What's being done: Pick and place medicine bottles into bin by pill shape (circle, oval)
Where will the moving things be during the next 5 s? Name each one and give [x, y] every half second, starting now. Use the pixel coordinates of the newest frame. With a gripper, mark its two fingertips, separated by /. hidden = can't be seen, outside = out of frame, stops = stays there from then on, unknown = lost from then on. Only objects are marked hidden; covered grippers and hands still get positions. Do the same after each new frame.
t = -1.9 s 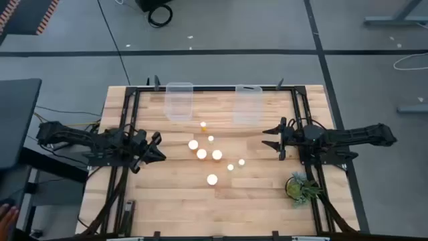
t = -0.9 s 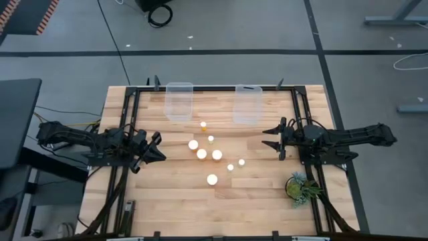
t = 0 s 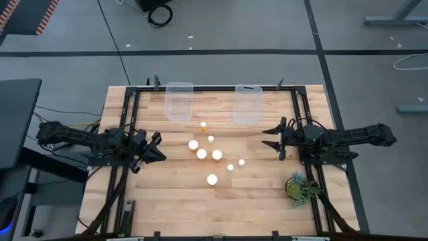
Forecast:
robot's left gripper: [167, 158]/[166, 159] [168, 148]/[168, 149] [168, 141]/[168, 141] [171, 140]/[171, 140] [183, 135]/[183, 135] [191, 127]/[192, 128] [190, 125]/[191, 127] [185, 123]/[188, 127] [179, 124]/[184, 129] [185, 126]/[191, 133] [189, 134]/[193, 143]

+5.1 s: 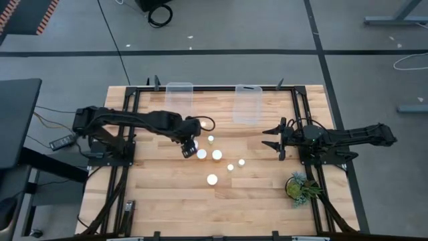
robot's left gripper: [188, 135]/[192, 144] [186, 138]/[190, 149] [186, 140]/[190, 153] [188, 142]/[191, 155] [191, 139]/[194, 152] [193, 139]/[196, 151] [194, 140]/[195, 150] [193, 141]/[194, 149] [192, 136]/[193, 144] [194, 127]/[196, 135] [196, 117]/[197, 125]

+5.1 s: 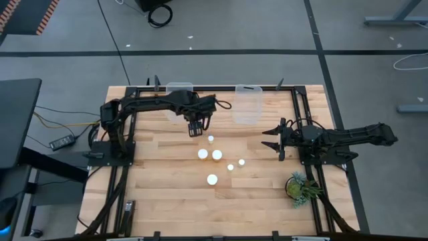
robot's left gripper: [196, 115]/[197, 124] [191, 108]/[193, 116] [187, 99]/[190, 106] [186, 91]/[189, 98] [185, 86]/[190, 92] [185, 84]/[190, 90] [182, 86]/[187, 92] [181, 88]/[186, 93] [177, 91]/[182, 96] [175, 94]/[180, 99] [172, 92]/[179, 98]

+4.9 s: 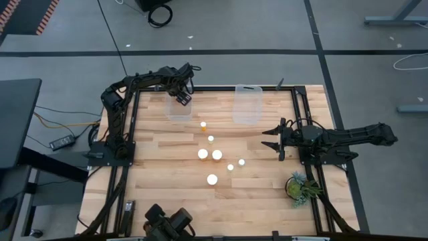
robot's left gripper: [173, 93]/[179, 98] [172, 91]/[179, 98] [171, 86]/[178, 94] [178, 87]/[184, 95] [185, 93]/[191, 101] [192, 102]/[197, 111] [197, 111]/[202, 120] [198, 121]/[202, 131] [198, 132]/[200, 143] [202, 143]/[204, 155] [203, 146]/[204, 160]

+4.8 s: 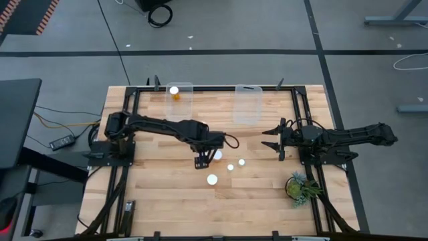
robot's left gripper: [203, 145]/[204, 158] [203, 148]/[204, 162] [204, 148]/[204, 162] [204, 151]/[204, 159] [202, 151]/[202, 159] [199, 148]/[199, 156] [198, 141]/[200, 150] [196, 130]/[198, 138] [193, 114]/[196, 121] [191, 98]/[195, 105] [185, 87]/[191, 93]

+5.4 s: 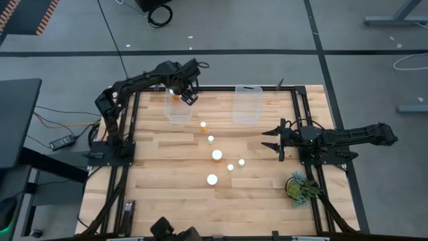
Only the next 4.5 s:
robot's left gripper: [180, 91]/[186, 97] [175, 99]/[180, 105] [174, 106]/[178, 112] [173, 107]/[178, 114] [173, 107]/[178, 114] [173, 108]/[179, 115] [176, 102]/[182, 110] [188, 103]/[192, 112] [196, 123]/[199, 133] [204, 142]/[205, 153]

